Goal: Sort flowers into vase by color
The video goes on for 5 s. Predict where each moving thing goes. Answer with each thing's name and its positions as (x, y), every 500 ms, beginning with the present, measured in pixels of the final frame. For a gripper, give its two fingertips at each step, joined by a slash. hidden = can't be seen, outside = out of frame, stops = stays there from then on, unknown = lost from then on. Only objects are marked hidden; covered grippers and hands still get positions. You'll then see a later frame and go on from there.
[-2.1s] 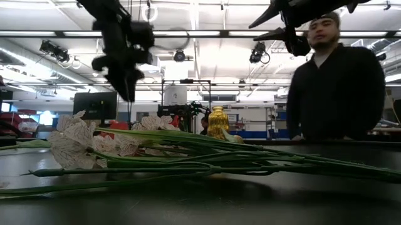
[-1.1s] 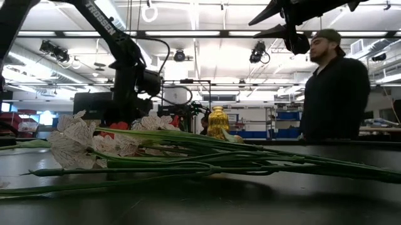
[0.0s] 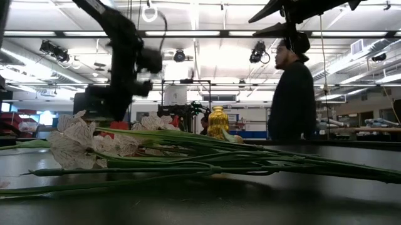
thin flower stem with dark bud: hidden (174, 47) (195, 8) (204, 8) (212, 9) (214, 14) (216, 19) (221, 22) (235, 20) (254, 17) (305, 17)
robot's left gripper: (121, 122)/(121, 122) (175, 49)/(174, 50) outside outside outside outside outside outside outside outside outside
robot's right gripper: (249, 23)/(253, 36) (247, 22)/(250, 35) outside/(225, 12) outside/(214, 4) outside outside (214, 2)/(214, 3) (225, 5)/(225, 6) outside outside outside

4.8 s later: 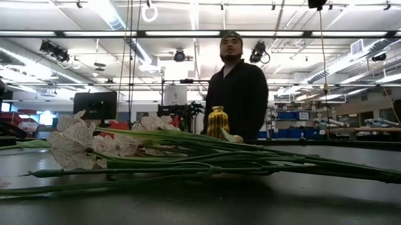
thin flower stem with dark bud: (280, 14) (343, 22) hidden hidden hidden hidden hidden hidden hidden hidden hidden

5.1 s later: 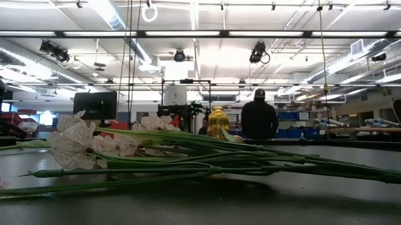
red flower stem: (154, 134) (154, 134) (154, 134) (154, 134) (154, 134) (154, 134) (154, 134) (152, 134) (139, 111) (139, 50) hidden
robot's right gripper: outside outside (226, 20)/(235, 41) (219, 38)/(228, 56) (206, 90)/(212, 101) (202, 114)/(204, 118) (204, 152)/(202, 150) (201, 154)/(200, 153) (170, 119)/(171, 120) (158, 59)/(158, 60) (155, 4)/(155, 6)

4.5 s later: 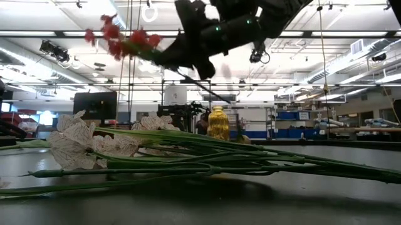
robot's right gripper: (158, 59)/(158, 60) (155, 4)/(155, 6) outside outside outside outside outside outside outside outside outside

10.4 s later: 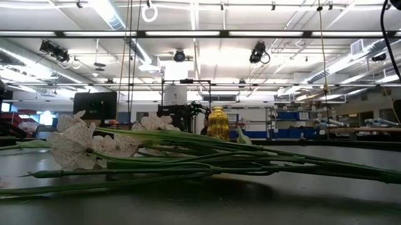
red flower stem: hidden hidden hidden hidden hidden (274, 11) (263, 15) (214, 47) (164, 79) (189, 125) (194, 135)
robot's right gripper: outside outside outside outside outside (282, 3)/(283, 4) (263, 10)/(266, 11) (206, 7)/(206, 9) (186, 72)/(187, 77) (211, 118)/(215, 128) (211, 108)/(212, 113)

